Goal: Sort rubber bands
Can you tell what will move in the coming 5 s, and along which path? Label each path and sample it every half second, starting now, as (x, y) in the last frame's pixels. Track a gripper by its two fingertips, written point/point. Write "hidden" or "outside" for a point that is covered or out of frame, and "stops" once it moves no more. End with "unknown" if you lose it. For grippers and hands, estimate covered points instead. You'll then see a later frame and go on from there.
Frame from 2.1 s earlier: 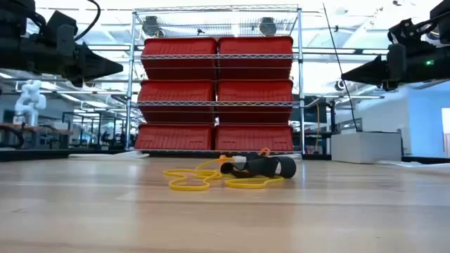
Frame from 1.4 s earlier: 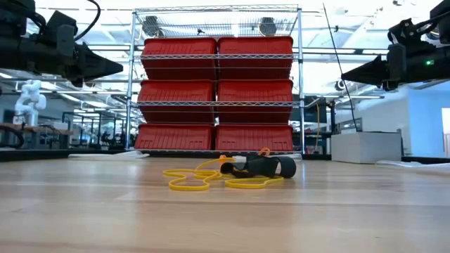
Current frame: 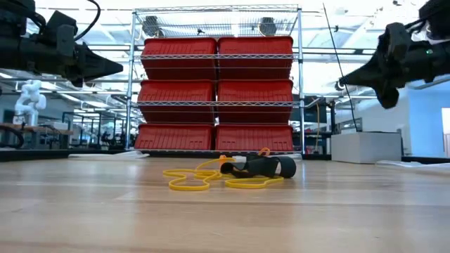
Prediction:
clear plastic zip bag: (423, 166) (423, 166) (423, 166) (390, 165) (337, 164) (337, 164) (327, 160) (304, 138) (285, 131) (276, 128) (253, 114)
robot's left gripper: (123, 72)/(124, 72) (123, 72)/(124, 72) (123, 72)/(124, 72) (124, 72)/(124, 72) (124, 72)/(124, 72) (124, 72)/(124, 72) (124, 72)/(124, 71) (124, 72)/(124, 71) (121, 32)/(121, 31) (122, 36)/(122, 34) (139, 72)/(138, 65)
robot's right gripper: (339, 85)/(339, 85) (382, 121)/(386, 124) (407, 153)/(418, 153) (356, 170)/(364, 171) (328, 139)/(334, 142) (334, 167)/(342, 169) (328, 156)/(328, 156) (307, 122)/(308, 122) (291, 109)/(291, 109) (287, 108)/(287, 108) (266, 92)/(266, 92)

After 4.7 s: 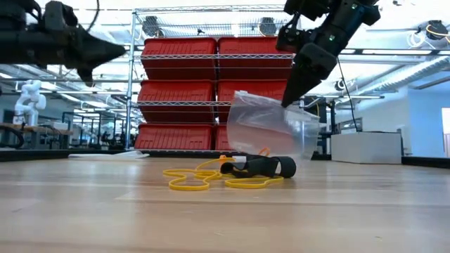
clear plastic zip bag: (272, 126) (240, 106) (239, 106) (238, 106) (238, 106) (238, 109) (238, 112) (241, 112) (243, 113) (245, 115) (248, 115)
robot's left gripper: (128, 59)/(128, 57) (153, 70)/(151, 59) (200, 64)/(200, 53) (223, 71)/(223, 59) (220, 71)/(220, 66) (219, 71)/(219, 71) (216, 77)/(216, 77) (216, 80)/(216, 80) (214, 84)/(214, 83) (221, 73)/(221, 70) (222, 76)/(222, 76)
robot's right gripper: (280, 104)/(280, 104) (256, 81)/(256, 81) (253, 79)/(253, 79) (254, 81)/(254, 81) (255, 82)/(255, 82) (258, 83)/(259, 83) (231, 62)/(232, 70) (218, 68)/(218, 71) (220, 68)/(220, 69) (222, 71)/(222, 72) (224, 74)/(224, 75)

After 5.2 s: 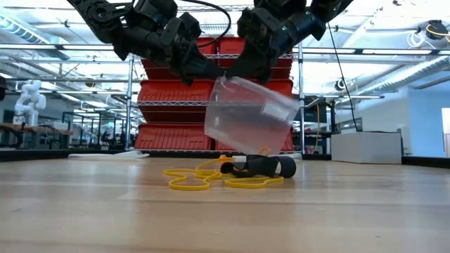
clear plastic zip bag: (250, 115) (251, 116) (248, 117) (245, 117) (243, 119) (241, 121) (239, 121) (240, 121) (226, 119) (227, 119) (218, 110)
robot's left gripper: (222, 76)/(222, 76) (220, 79)/(220, 79) (219, 81)/(219, 81) (219, 80)/(219, 80) (216, 86)/(216, 86) (216, 85)/(216, 85) (216, 85)/(216, 85) (216, 87)/(216, 87) (218, 83)/(218, 83) (220, 82)/(220, 82) (222, 79)/(222, 79)
robot's right gripper: (227, 74)/(227, 75) (250, 86)/(250, 87) (280, 103)/(280, 103) (294, 110)/(294, 113) (293, 77)/(292, 85) (245, 85)/(245, 85) (242, 93)/(242, 93) (235, 97)/(235, 97) (232, 105)/(232, 105) (228, 120)/(228, 120) (219, 104)/(219, 104)

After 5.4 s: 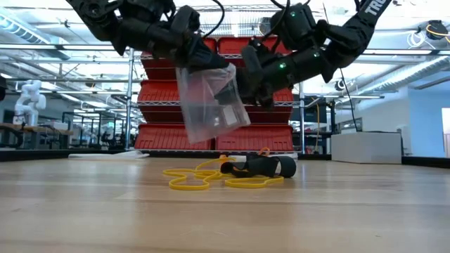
clear plastic zip bag: (211, 103) (224, 100) (225, 102) (256, 112) (249, 119) (243, 124) (243, 124) (244, 123) (246, 120) (249, 117) (251, 117)
wide black rubber band: (283, 167) (283, 167) (283, 167) (283, 167) (283, 167) (283, 167) (283, 167) (279, 154) (268, 121) (258, 87) (257, 78)
robot's left gripper: (228, 64)/(228, 64) (237, 59)/(237, 59) (236, 61)/(236, 61) (232, 72)/(232, 72) (228, 83)/(228, 83) (223, 89)/(223, 89) (223, 89)/(223, 89) (222, 90)/(222, 90) (225, 82)/(225, 82) (227, 76)/(227, 76) (226, 78)/(226, 78)
robot's right gripper: (215, 94)/(219, 100) (220, 91)/(220, 91) (228, 80)/(232, 88) (253, 59)/(256, 67) (280, 63)/(281, 76) (281, 132)/(290, 144) (270, 152)/(276, 158) (274, 124)/(274, 124) (258, 65)/(258, 65) (258, 80)/(258, 80) (261, 73)/(261, 73)

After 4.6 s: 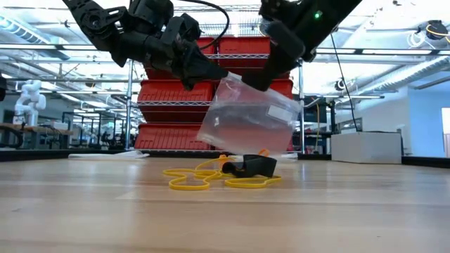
clear plastic zip bag: (250, 117) (251, 117) (244, 117) (243, 117) (243, 117) (244, 117) (254, 109) (247, 107) (246, 104) (245, 103) (243, 99)
wide black rubber band: (256, 81) (258, 78) (256, 87) (252, 92) (248, 95) (245, 98) (245, 98) (243, 109) (245, 114) stops
robot's left gripper: (226, 76)/(226, 76) (226, 78)/(226, 78) (226, 77)/(226, 77) (225, 77)/(225, 77) (222, 81)/(222, 81) (224, 80)/(224, 80) (227, 76)/(227, 76) (224, 65)/(224, 65) (222, 62)/(222, 62) stops
robot's right gripper: (258, 83)/(258, 83) (261, 75)/(261, 75) (256, 91)/(256, 91) (253, 98)/(253, 98) (254, 93)/(254, 93) (241, 100)/(241, 100) (239, 79)/(241, 84) (283, 53)/(284, 60) (295, 87)/(299, 95) (285, 77)/(287, 83) (275, 71)/(275, 71)

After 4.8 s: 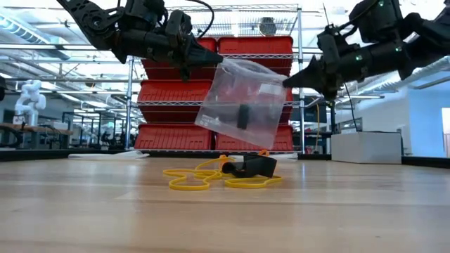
clear plastic zip bag: (242, 103) (244, 93) (247, 104) (240, 110) (239, 112) (237, 113) (236, 113) (235, 114) (233, 114) (238, 113) (244, 111)
wide black rubber band: (243, 117) (251, 115) (249, 126) (241, 133) (240, 134) (239, 136) (235, 137) (231, 137) (226, 136) (232, 137) (241, 135)
wide black rubber band: (260, 166) (260, 166) (260, 166) (260, 166) (260, 166) (260, 166) (256, 142) (253, 113) (249, 83) (243, 83) (247, 70)
robot's left gripper: (222, 60)/(222, 60) (225, 55)/(225, 55) (224, 62)/(224, 62) (220, 70)/(220, 70) stops
robot's right gripper: (282, 82)/(282, 82) (272, 69)/(272, 69) (279, 80)/(280, 83) (292, 60)/(294, 74) (266, 122)/(278, 140) (257, 160)/(267, 166) (259, 91)/(259, 91) (265, 62)/(265, 62) (250, 83)/(250, 83) (241, 82)/(243, 83) (249, 68)/(251, 72)

